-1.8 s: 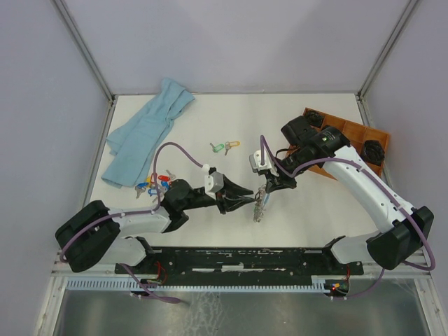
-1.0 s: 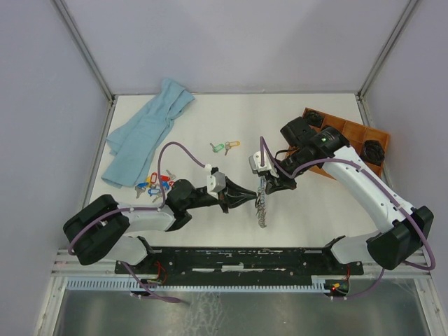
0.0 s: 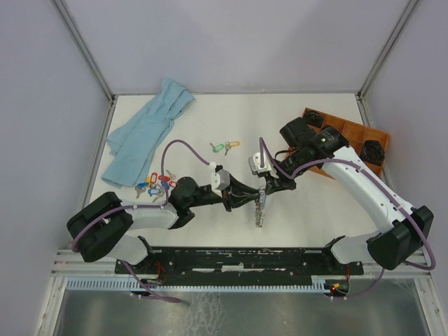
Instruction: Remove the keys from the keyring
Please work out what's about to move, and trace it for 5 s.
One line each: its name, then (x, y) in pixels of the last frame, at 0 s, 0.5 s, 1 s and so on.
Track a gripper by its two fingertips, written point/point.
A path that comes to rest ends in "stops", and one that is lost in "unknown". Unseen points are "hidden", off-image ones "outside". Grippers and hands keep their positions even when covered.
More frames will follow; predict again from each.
large keyring with blue handle: (260, 206) (261, 206) (262, 203) (260, 198) (255, 194) (255, 188) (249, 180) (262, 171) (266, 173) (270, 177) (275, 182)
key with black tag: (258, 200) (258, 199) (258, 199) (255, 197) (250, 194) (249, 189) (247, 185) (228, 172) (219, 159) stops
robot's left gripper: (259, 192)/(260, 195) (260, 195)/(260, 195) (260, 193)/(260, 193) (257, 191)/(257, 191) (252, 184)/(252, 184) (250, 182)/(250, 182) (248, 178)/(248, 178) (224, 163)/(224, 163) (218, 153)/(218, 153) (198, 148)/(212, 141) (187, 164)/(201, 161)
robot's right gripper: (266, 193)/(266, 193) (266, 193)/(266, 193) (266, 193)/(266, 193) (264, 188)/(264, 188) (257, 182)/(257, 182) (253, 173)/(253, 173) (249, 168)/(249, 168) (267, 158)/(267, 158) (275, 156)/(275, 156) (278, 159)/(278, 159) (281, 168)/(281, 168)

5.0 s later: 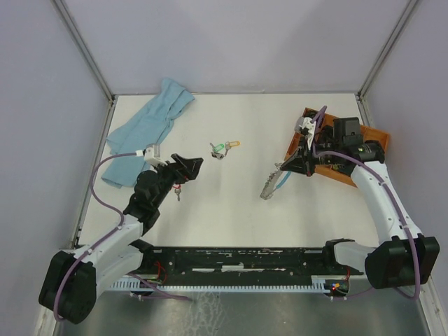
large keyring with blue handle: (275, 181) (270, 190) (291, 199) (295, 193) (298, 191) (297, 194) stops
robot's left gripper: (186, 162)/(201, 158) (192, 168)/(205, 168) (193, 168)/(205, 169) (193, 167)/(205, 170) (192, 167)/(204, 170) (192, 168)/(204, 171) (191, 159)/(203, 162) (182, 137)/(200, 141) (167, 129)/(188, 135) (162, 132)/(183, 139) (161, 134)/(182, 141)
robot's right gripper: (281, 167)/(281, 167) (280, 176)/(280, 176) (294, 186)/(294, 186) (310, 188)/(310, 188) (320, 192)/(321, 191) (318, 197)/(326, 186) (314, 182)/(333, 168) (306, 137)/(327, 129) (321, 119)/(345, 118) (322, 122)/(346, 122) (320, 126)/(345, 124)

